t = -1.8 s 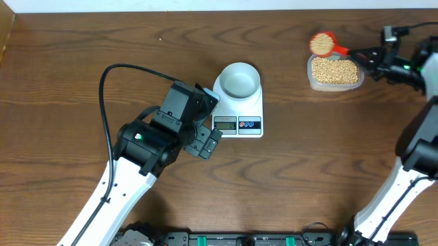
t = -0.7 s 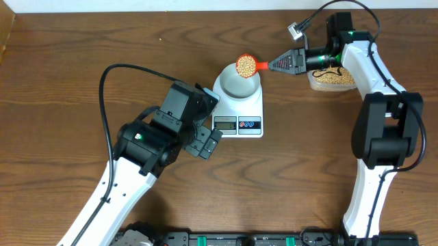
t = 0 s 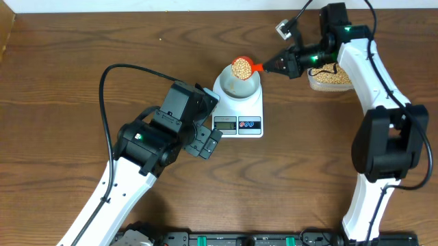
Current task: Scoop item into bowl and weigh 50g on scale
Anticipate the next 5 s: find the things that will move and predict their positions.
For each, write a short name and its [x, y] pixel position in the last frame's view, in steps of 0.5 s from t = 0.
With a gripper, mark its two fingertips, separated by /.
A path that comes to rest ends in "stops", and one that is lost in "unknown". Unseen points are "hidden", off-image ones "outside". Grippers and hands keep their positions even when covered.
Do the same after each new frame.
red measuring scoop: [250, 68] [251, 69] [253, 70] [250, 71] [250, 72] [246, 73] [245, 71] [247, 71] [248, 69] [246, 69] [302, 45]
robot's right gripper: [264, 67]/[264, 67] [266, 71]/[266, 71] [268, 70]/[268, 70] [262, 70]/[262, 70] [263, 71]/[263, 71] [257, 72]/[257, 72] [260, 69]/[260, 69] [256, 71]/[256, 71] [257, 70]/[257, 70] [255, 69]/[255, 69] [305, 44]/[305, 44]

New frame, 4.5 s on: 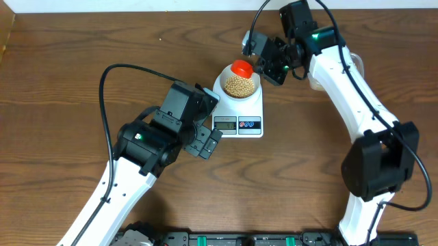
red measuring scoop: [246, 69] [302, 45] [337, 41] hidden hidden [367, 64] [358, 64] [350, 64] [341, 65] [331, 66] [334, 67]
robot's right gripper: [255, 69]/[255, 69] [305, 44]/[305, 44] [346, 47]/[346, 47] [367, 52]/[367, 52] [368, 55]/[368, 55] [369, 60]/[369, 60] [369, 57]/[369, 57] [345, 59]/[345, 59] [336, 62]/[336, 62] [324, 64]/[324, 64] [332, 67]/[332, 67]

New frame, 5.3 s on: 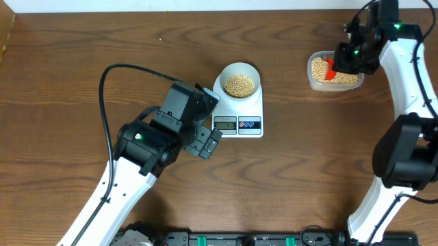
red measuring scoop: [336, 67] [340, 70] [342, 69] [340, 62] [347, 49] [302, 36] [258, 52] [255, 60] [255, 63] stops
robot's right gripper: [334, 67]/[334, 67] [343, 70]/[343, 70] [351, 72]/[351, 72] [350, 63]/[350, 63] [363, 53]/[363, 53] [316, 36]/[316, 36] [271, 54]/[271, 54] [265, 63]/[265, 63] [267, 62]/[267, 62] [265, 64]/[265, 64] [262, 64]/[262, 64]

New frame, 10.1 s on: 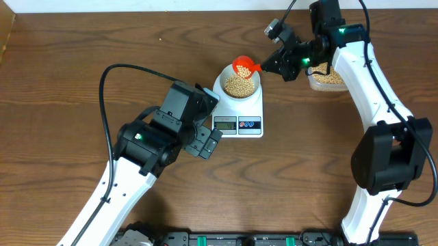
red measuring scoop: [250, 67] [250, 67] [250, 69] [249, 72] [248, 74] [248, 73] [248, 73] [252, 70] [276, 59] [332, 56] [362, 53]
robot's right gripper: [263, 67]/[263, 67] [263, 67]/[263, 67] [261, 69]/[261, 69] [261, 69]/[261, 69] [261, 73]/[261, 73] [261, 72]/[261, 72] [261, 72]/[261, 72] [261, 71]/[261, 71] [297, 56]/[297, 56] [352, 58]/[352, 58] [368, 55]/[368, 55]

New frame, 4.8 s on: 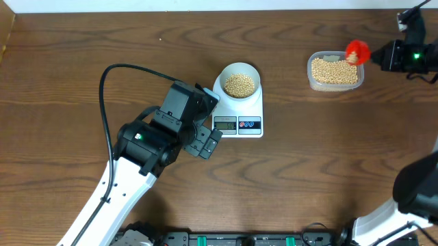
red measuring scoop: [362, 53] hidden hidden hidden hidden [319, 127] [322, 131] [324, 135] [326, 138] stops
robot's right gripper: [373, 56]/[373, 56] [356, 58]/[356, 58] [360, 58]/[360, 58] [331, 84]/[331, 84] [319, 118]/[319, 118] [326, 125]/[332, 125] [328, 126]/[347, 129] [333, 126]/[359, 131] [342, 113]/[374, 119] [314, 89]/[349, 80] [313, 91]/[348, 81]

